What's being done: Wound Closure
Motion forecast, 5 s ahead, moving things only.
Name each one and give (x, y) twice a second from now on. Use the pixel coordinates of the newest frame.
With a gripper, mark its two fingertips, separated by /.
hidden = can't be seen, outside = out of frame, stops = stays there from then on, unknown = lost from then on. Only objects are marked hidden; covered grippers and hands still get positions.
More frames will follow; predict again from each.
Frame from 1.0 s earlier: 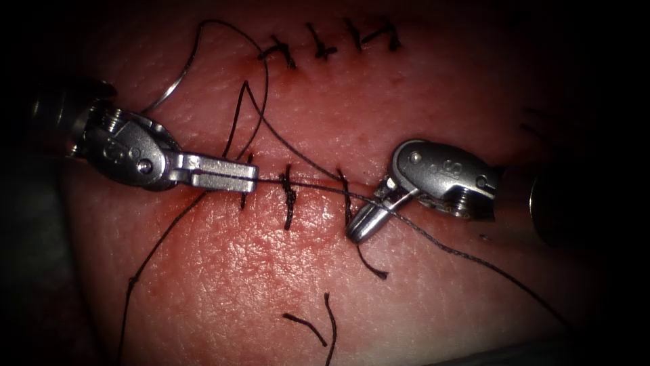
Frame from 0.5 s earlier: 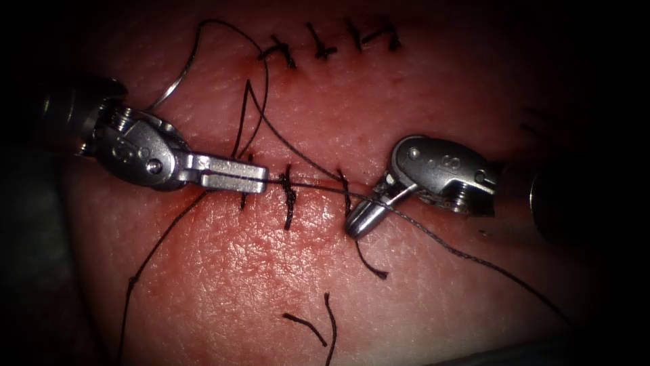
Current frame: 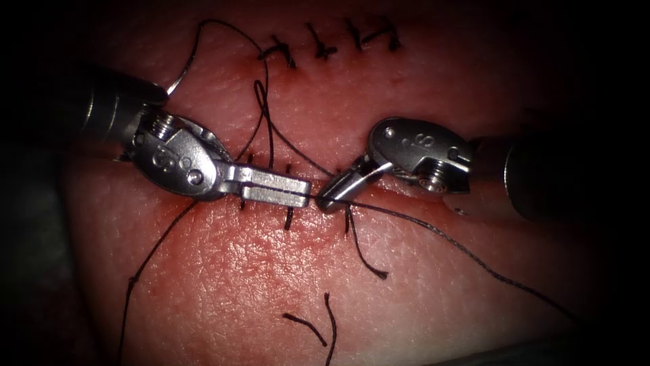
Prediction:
black suture thread: (355, 204) (357, 219) (360, 220) (364, 220) (374, 212) (383, 205) (388, 198) (402, 187) (400, 178) (408, 183) (411, 187)
left gripper: (310, 188)/(307, 202) (349, 215)/(346, 229) (356, 219)/(353, 233) (360, 220)/(357, 234) (355, 207)/(352, 220) (350, 194)/(347, 207) (343, 183)/(340, 196) (341, 162)/(338, 176) (344, 149)/(342, 163) (345, 144)/(343, 158) (343, 149)/(340, 163)
right gripper: (318, 203)/(324, 209) (270, 175)/(275, 182) (255, 132)/(258, 140) (250, 99)/(252, 108) (288, 107)/(290, 116) (318, 113)/(326, 133) (326, 116)/(354, 174) (341, 160)/(373, 211) (352, 210)/(364, 223) (344, 243)/(401, 271) (345, 257)/(400, 279)

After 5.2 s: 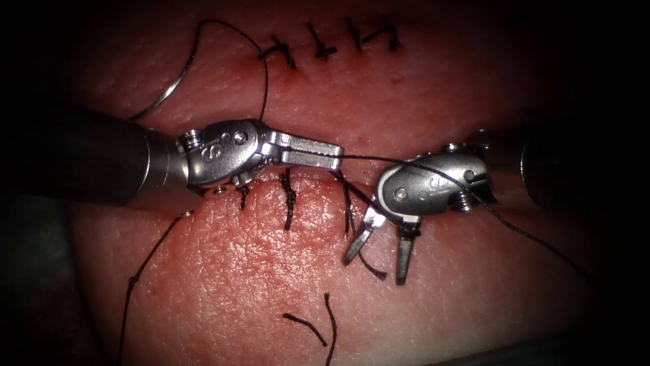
black suture thread: (412, 188) (414, 191) (413, 185) (389, 221) (361, 266) (320, 274) (323, 272) (325, 269) (324, 266) (318, 264) (316, 262)
left gripper: (342, 151)/(339, 165) (341, 154)/(339, 167) (339, 155)/(337, 169) (331, 201)/(328, 215) (321, 257)/(316, 270) (318, 305)/(313, 319) outside outside outside outside outside
right gripper: (345, 262)/(400, 283) (337, 273)/(389, 293) (348, 267)/(363, 272) (348, 253)/(357, 257) (345, 239)/(353, 244) (341, 210)/(347, 217) (337, 197)/(343, 204) (334, 182)/(341, 189) (335, 165)/(341, 172) (334, 158)/(340, 165) (341, 150)/(347, 158)

